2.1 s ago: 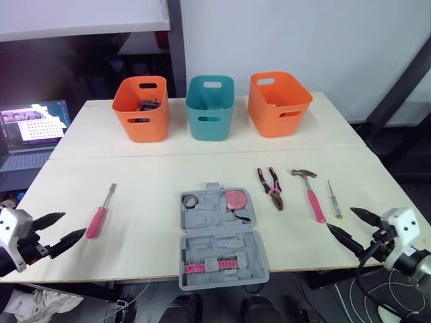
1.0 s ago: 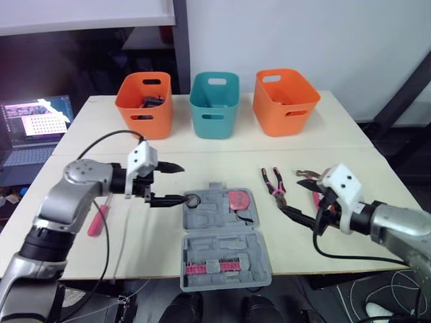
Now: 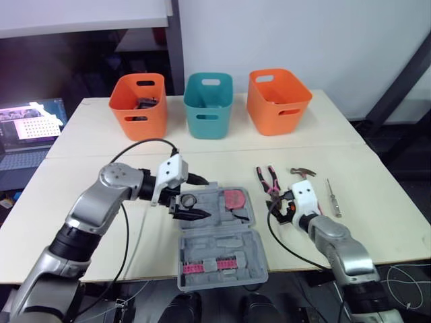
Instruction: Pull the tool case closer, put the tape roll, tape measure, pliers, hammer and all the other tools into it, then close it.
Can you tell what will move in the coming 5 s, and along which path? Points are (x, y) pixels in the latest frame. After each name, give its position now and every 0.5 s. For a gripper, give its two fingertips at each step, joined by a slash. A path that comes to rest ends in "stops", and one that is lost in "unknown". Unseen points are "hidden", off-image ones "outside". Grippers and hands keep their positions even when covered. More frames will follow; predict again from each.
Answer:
pink and black pliers: (270, 187) (265, 184) (276, 173) (228, 190) (211, 206) (207, 214) (206, 216) (207, 217) stops
left gripper: (209, 184)/(211, 215) (205, 175)/(210, 205) (187, 183)/(194, 210) (157, 198)/(167, 224) (139, 217)/(152, 241) (139, 215)/(152, 240) (140, 212)/(153, 237) (144, 210)/(156, 235) (149, 213)/(160, 238) (160, 211)/(169, 238) (162, 209)/(171, 236)
right gripper: (290, 198)/(266, 203) (275, 196)/(269, 199) (288, 183)/(283, 188) (245, 187)/(242, 193) (227, 200)/(225, 206) (221, 209)/(220, 215) (220, 211)/(219, 218) (220, 204)/(219, 218) (211, 194)/(211, 214) (209, 214)/(209, 216) (208, 218)/(208, 221)

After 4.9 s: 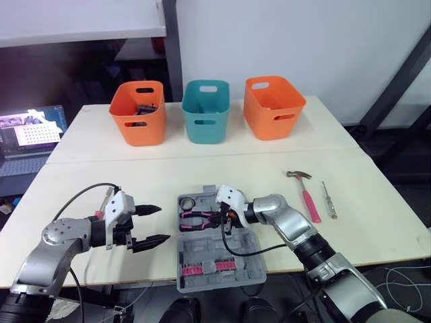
pink and black pliers: (208, 220) (209, 223) (209, 220) (208, 219) (209, 217) (209, 209) (209, 201) (209, 196) (208, 199) stops
grey tool case: (218, 240) (219, 243) (219, 240) (218, 240) (219, 238) (218, 228) (218, 219) (217, 212) (216, 216) stops
left gripper: (162, 209)/(170, 236) (164, 209)/(173, 236) (164, 208)/(171, 230) (159, 223)/(160, 225) (170, 230)/(171, 232) (176, 222)/(176, 224) (181, 213)/(181, 215) (185, 208)/(185, 210) (183, 211)/(183, 213) (173, 211)/(176, 216) (127, 211)/(144, 227)
right gripper: (208, 217)/(208, 220) (209, 221)/(209, 223) (224, 213)/(224, 215) (271, 221)/(271, 223) (259, 223)/(259, 225) (253, 215)/(253, 217) (247, 208)/(247, 210) (242, 203)/(242, 205) (242, 207)/(242, 209) (252, 207)/(249, 213) (288, 202)/(275, 226)

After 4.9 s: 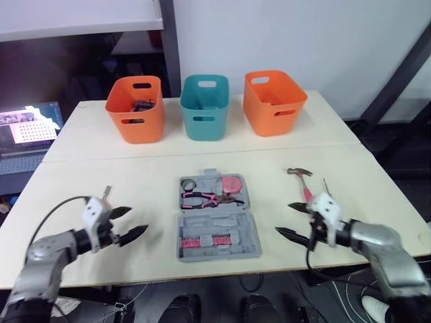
thin clear tester screwdriver: (330, 199) hidden hidden hidden hidden hidden (338, 202) (335, 200) (334, 200) (335, 199) (320, 189)
left gripper: (132, 208)/(148, 225) (104, 222)/(126, 235) (77, 236)/(103, 244) (93, 216)/(117, 228) (120, 187)/(141, 206) (185, 160)/(192, 189) (213, 171)/(215, 200) (204, 175)/(207, 205) (192, 177)/(200, 206) stops
right gripper: (288, 205)/(275, 228) (287, 191)/(274, 215) (286, 178)/(273, 202) (280, 175)/(268, 200) (274, 175)/(262, 201) (313, 185)/(289, 203) (376, 212)/(341, 219) (357, 201)/(333, 199) (347, 200)/(326, 200) (340, 199)/(328, 201) (320, 189)/(315, 192)

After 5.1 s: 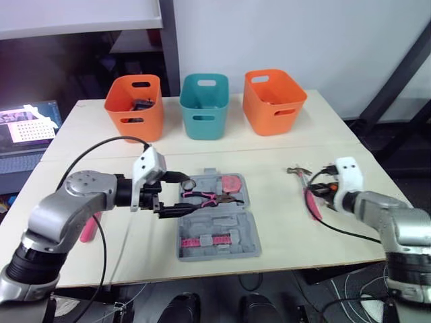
thin clear tester screwdriver: (315, 186) (284, 215) (283, 216) (282, 216) (280, 216) (281, 218) (282, 220) (283, 220) (281, 214) (280, 211) (281, 208)
left gripper: (190, 178)/(199, 207) (190, 182)/(199, 211) (187, 184)/(197, 212) (176, 193)/(187, 220) (170, 194)/(183, 221) (173, 193)/(185, 219) (175, 191)/(188, 218) (178, 190)/(189, 217) (178, 192)/(188, 219) stops
right gripper: (315, 186)/(310, 188) (286, 213)/(281, 216) (301, 202)/(277, 210) (295, 209)/(273, 188) (288, 219)/(264, 209) (287, 218)/(270, 213) (285, 216)/(275, 216) (286, 213)/(279, 217) (295, 201)/(278, 208) (296, 198)/(274, 202) (292, 200)/(274, 202)

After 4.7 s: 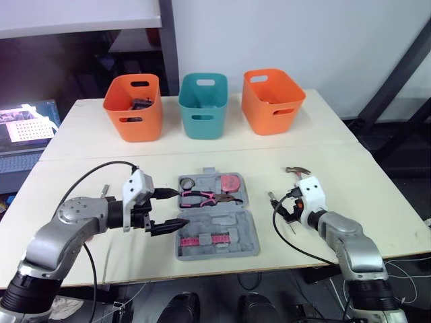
thin clear tester screwdriver: (280, 211) (282, 207) (283, 203) (269, 204) (232, 211) (213, 210) (201, 215) (199, 216) stops
left gripper: (180, 193)/(190, 221) (179, 194)/(189, 222) (177, 196)/(187, 223) (164, 207)/(177, 234) (133, 234)/(152, 258) (136, 236)/(156, 260) (135, 237)/(155, 260) (135, 229)/(155, 252) stops
right gripper: (294, 200)/(271, 201) (291, 200)/(276, 202) (288, 200)/(280, 203) (271, 202)/(269, 206) (236, 207)/(235, 211) (217, 207)/(216, 212) (203, 212)/(203, 217) (204, 213)/(203, 218) (201, 209)/(199, 219) (197, 205)/(195, 221) (197, 207)/(196, 219)

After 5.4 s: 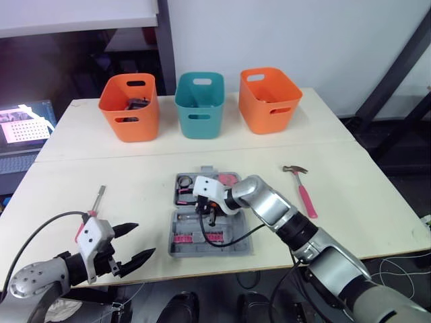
pink and black pliers: (203, 197) (204, 197) (205, 197) (205, 197) (210, 197) (213, 197) (213, 197) (215, 197) (213, 197) (210, 197) (209, 197)
grey tool case: (209, 214) (210, 214) (211, 215) (211, 215) (215, 215) (219, 215) (218, 215) (220, 215) (219, 215) (216, 214) (215, 214)
thin clear tester screwdriver: (199, 217) (199, 217) (200, 217) (200, 217) (204, 216) (208, 216) (207, 216) (209, 216) (208, 216) (205, 216) (204, 216)
left gripper: (139, 224)/(156, 248) (138, 224)/(155, 248) (141, 221)/(156, 243) (142, 203)/(154, 224) (143, 192)/(154, 213) (149, 188)/(159, 210) (142, 192)/(154, 211) (158, 186)/(169, 210) (181, 180)/(189, 208) (183, 182)/(192, 210) (176, 186)/(186, 213)
right gripper: (199, 211)/(199, 215) (200, 215)/(200, 218) (223, 212)/(223, 214) (258, 211)/(258, 213) (277, 216)/(277, 218) (282, 212)/(282, 214) (285, 198)/(276, 210) (312, 200)/(291, 214) (329, 192)/(307, 204) (322, 178)/(302, 188) (311, 177)/(292, 184)

